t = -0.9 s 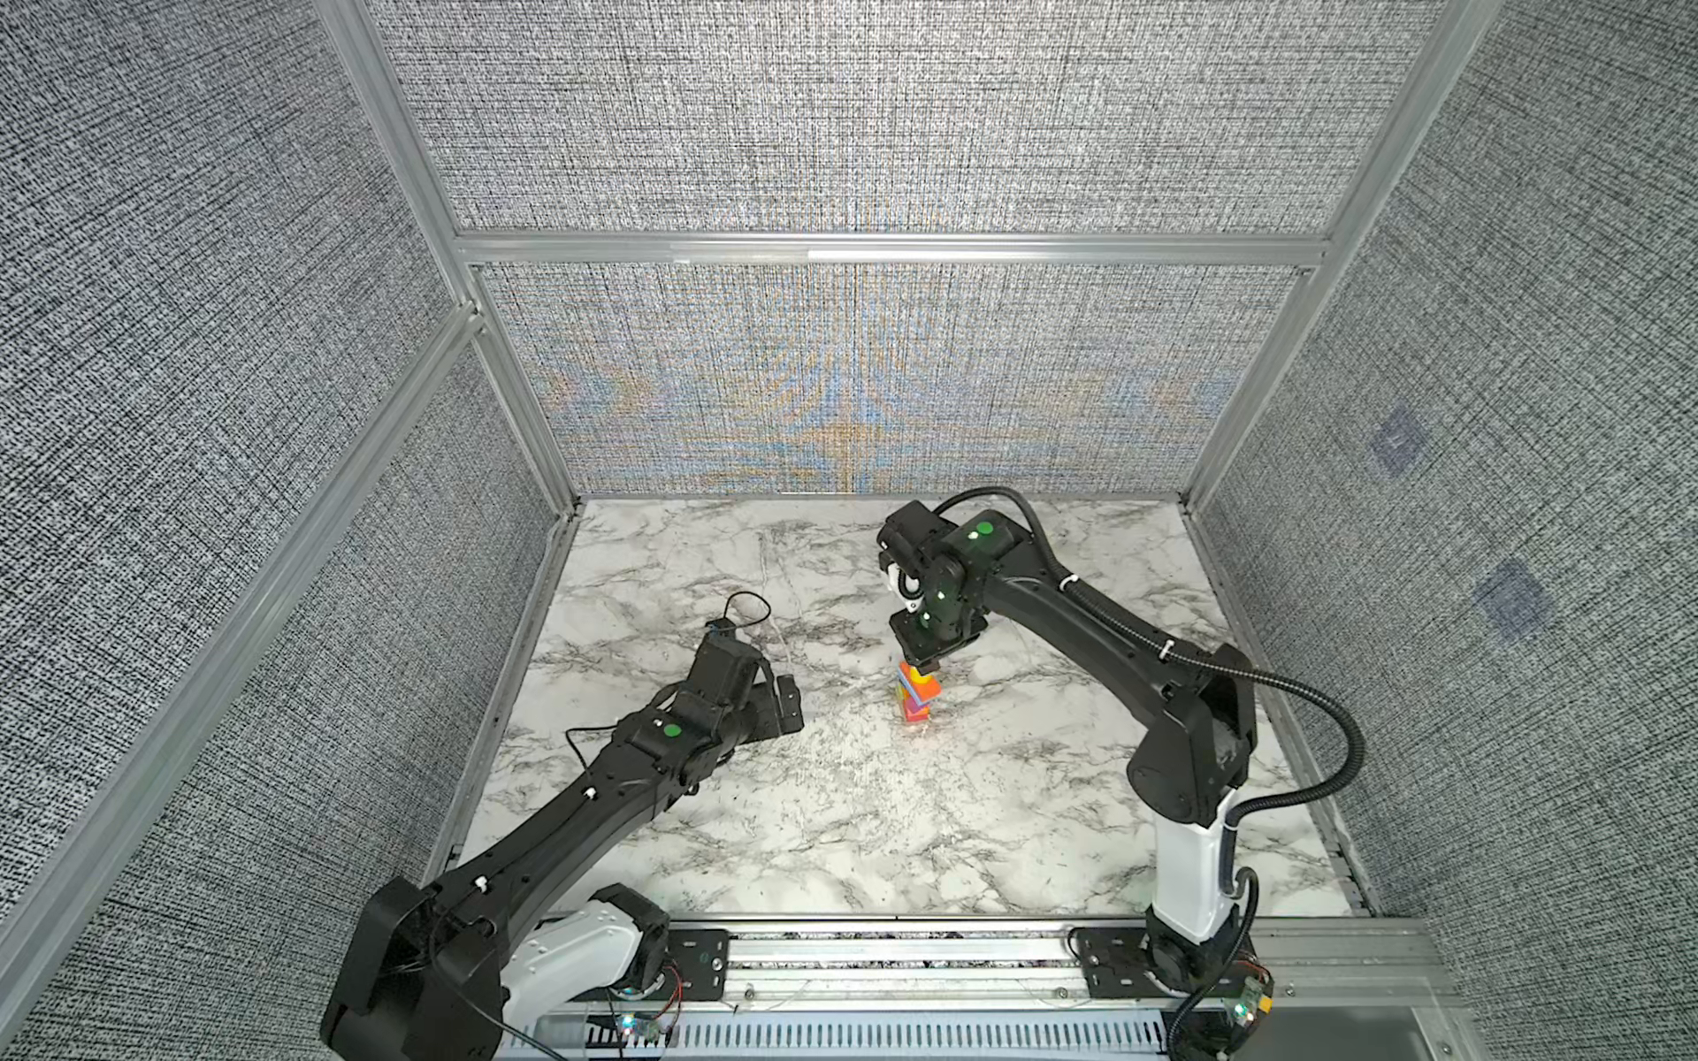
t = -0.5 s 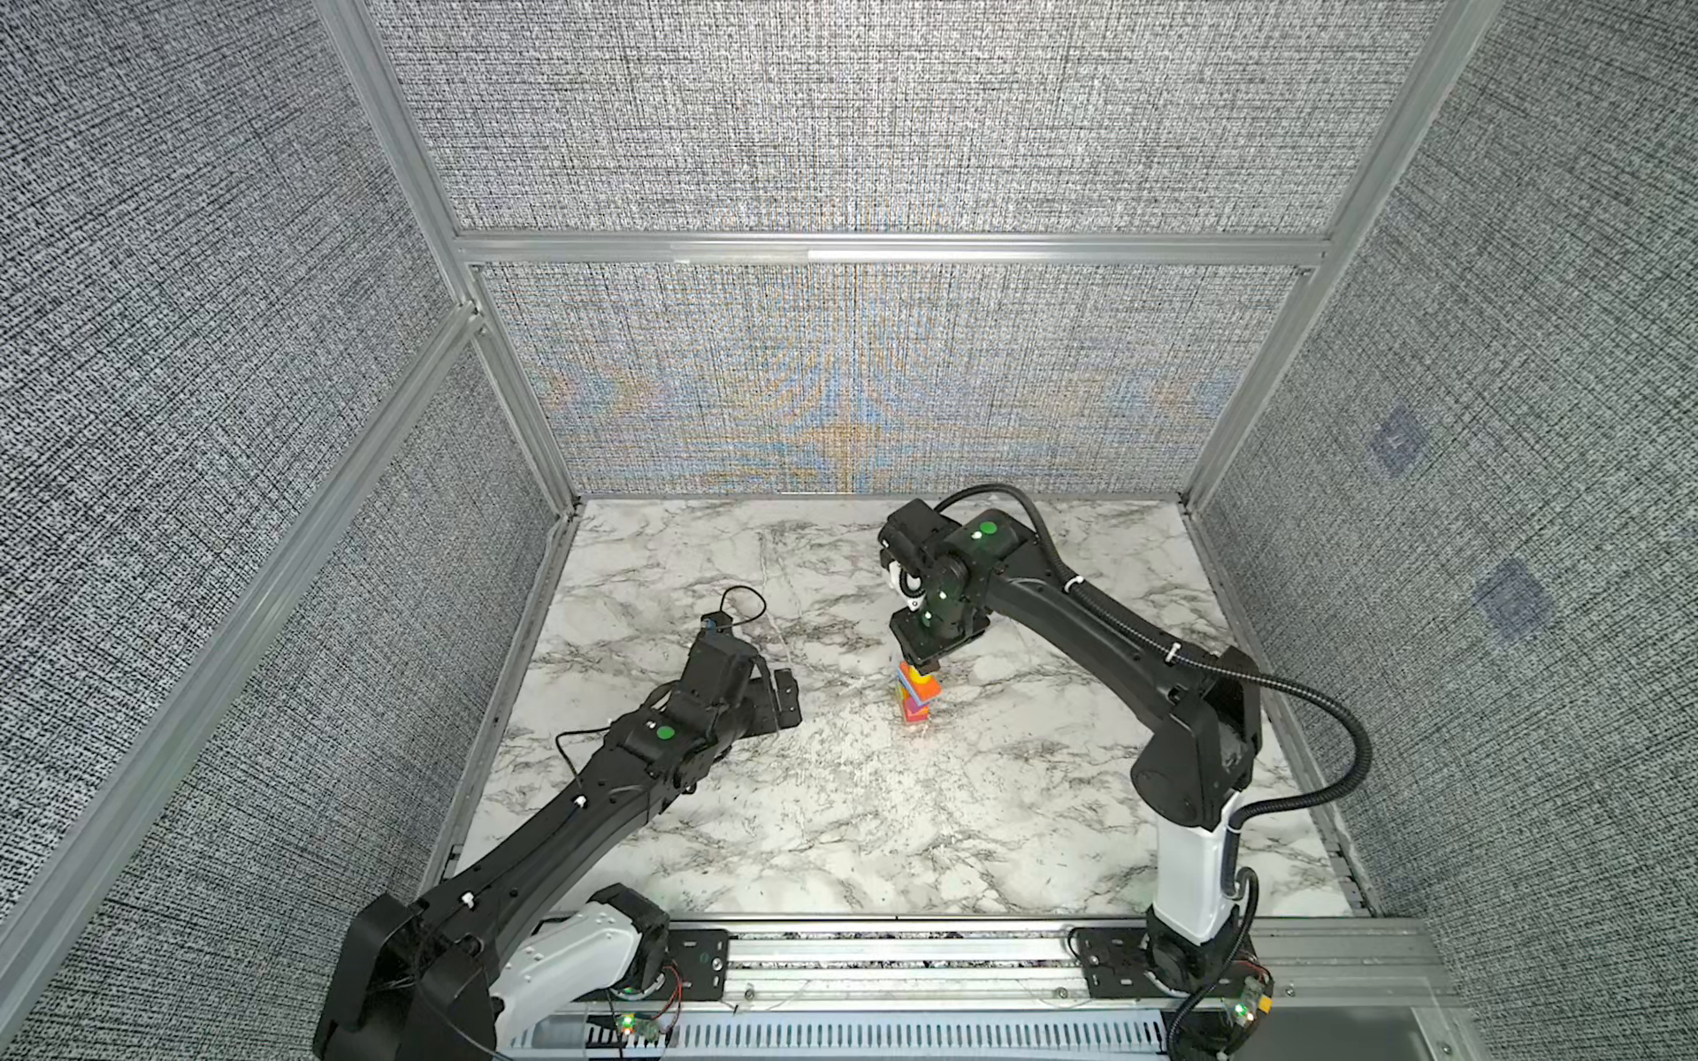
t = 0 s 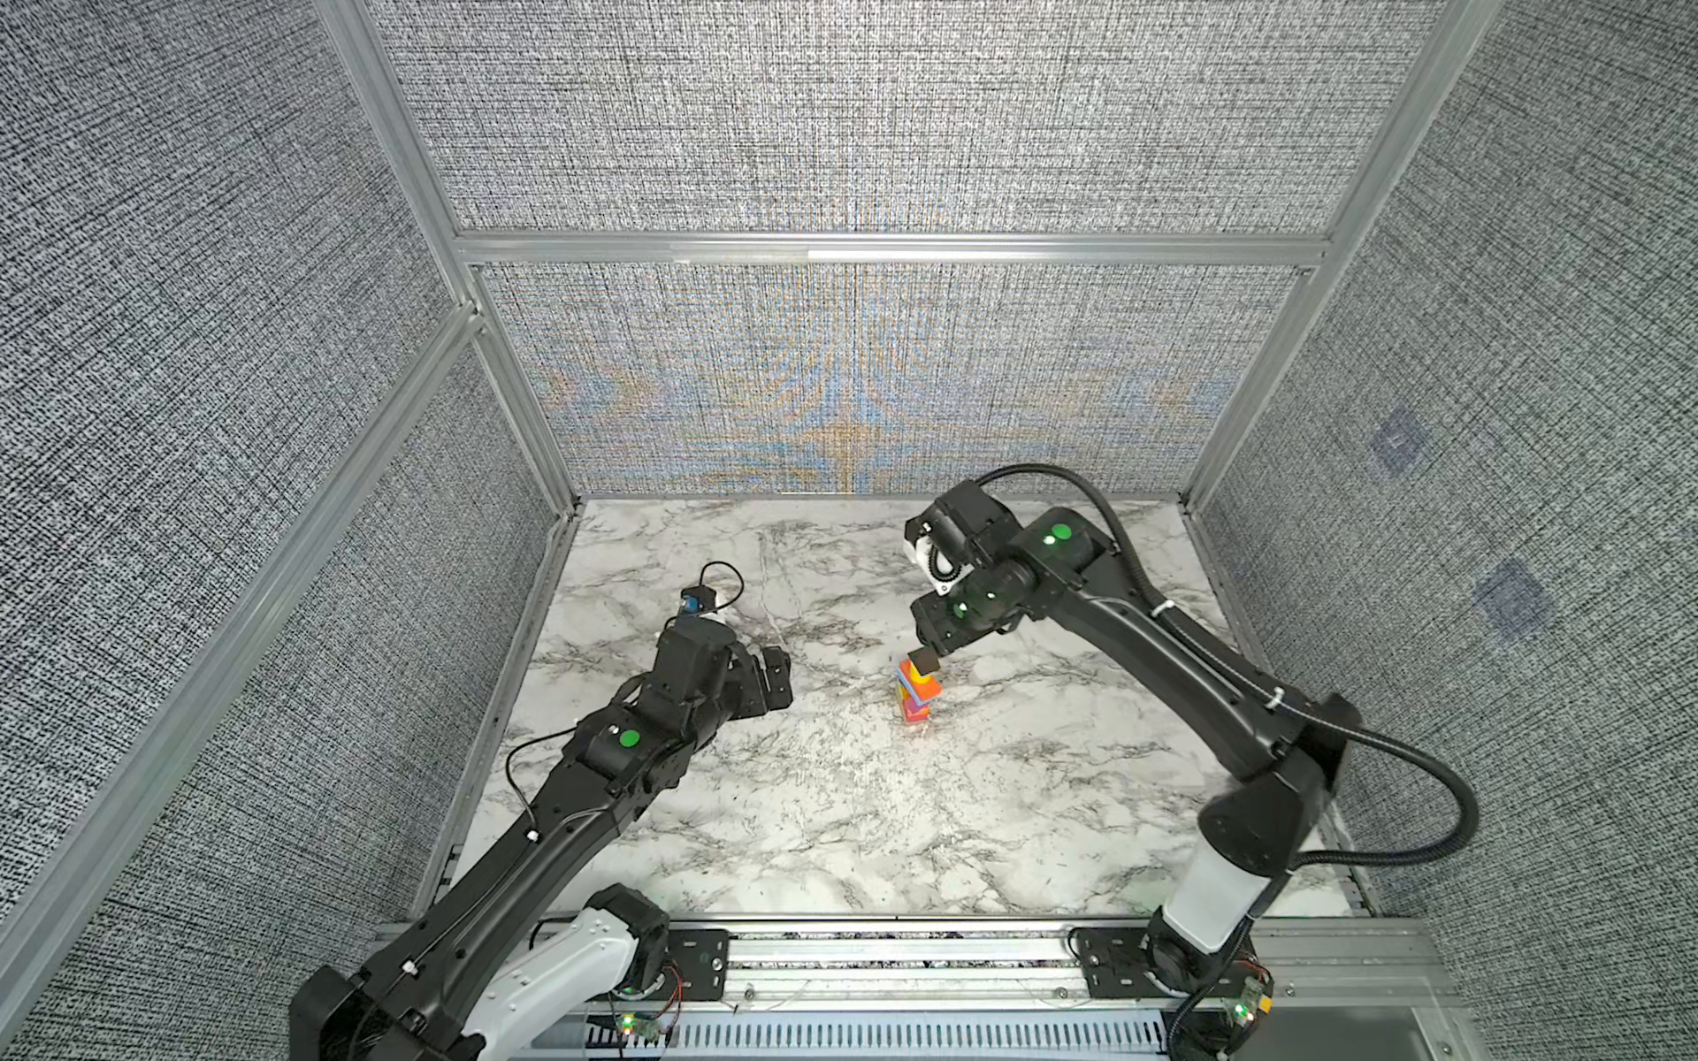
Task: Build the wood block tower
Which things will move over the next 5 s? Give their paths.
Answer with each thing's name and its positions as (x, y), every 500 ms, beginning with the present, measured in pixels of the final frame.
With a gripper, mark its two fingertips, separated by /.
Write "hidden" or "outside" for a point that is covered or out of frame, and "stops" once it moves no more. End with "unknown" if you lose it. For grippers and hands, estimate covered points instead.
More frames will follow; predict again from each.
robot's left gripper: (718, 670)/(787, 659) (673, 679)/(748, 666) (657, 712)/(731, 700) (648, 649)/(715, 628) (595, 623)/(661, 604) (604, 656)/(669, 643) (617, 663)/(686, 654) (630, 652)/(698, 650) (618, 625)/(686, 621) stops
robot's right gripper: (923, 636)/(957, 618) (997, 672)/(1061, 644) (1033, 699)/(1106, 685) (1051, 664)/(1125, 659) (1094, 635)/(1164, 645) (1074, 649)/(1143, 652) (1059, 657)/(1129, 653) (1063, 654)/(1132, 650) (1065, 634)/(1133, 631) stops

